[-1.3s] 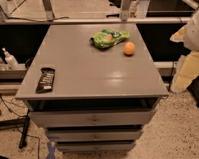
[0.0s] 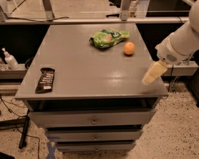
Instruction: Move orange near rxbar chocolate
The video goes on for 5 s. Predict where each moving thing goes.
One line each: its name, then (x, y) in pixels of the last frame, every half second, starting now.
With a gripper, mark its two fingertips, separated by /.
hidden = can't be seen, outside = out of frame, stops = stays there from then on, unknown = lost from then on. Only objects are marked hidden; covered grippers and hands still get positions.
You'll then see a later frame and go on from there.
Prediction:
orange: (129, 48) (129, 48) (129, 48) (129, 48) (129, 48) (129, 48) (128, 49) (125, 50) (124, 51) (126, 46) (125, 43)
robot gripper with yellow fingers: (144, 82)/(156, 48) (140, 73)/(155, 46) (136, 63)/(154, 44) (131, 56)/(151, 42) (127, 54)/(147, 41) (123, 52)/(142, 39) (120, 52)/(134, 42) (119, 54)/(125, 47) (118, 55)/(121, 49) (119, 51)/(122, 45) (118, 48)/(121, 43)

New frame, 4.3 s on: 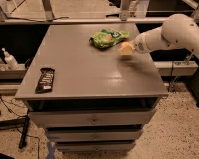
orange: (126, 48) (125, 44) (124, 43) (119, 44) (104, 49) (88, 58) (74, 70) (69, 75) (64, 79) (61, 82) (61, 82)
robot gripper with yellow fingers: (120, 52)/(123, 46) (119, 49)/(121, 44) (117, 48)/(120, 43) (112, 49)/(115, 43) (97, 55)/(100, 49) (81, 65)/(84, 58) (67, 77)/(70, 69) (62, 82)/(65, 73) (57, 86)/(60, 78) (53, 90)/(59, 79) (50, 94)/(64, 74)

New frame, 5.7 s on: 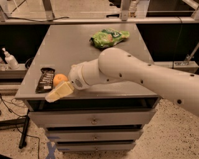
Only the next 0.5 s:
robot gripper with yellow fingers: (47, 99)/(71, 67) (61, 81)/(85, 54)

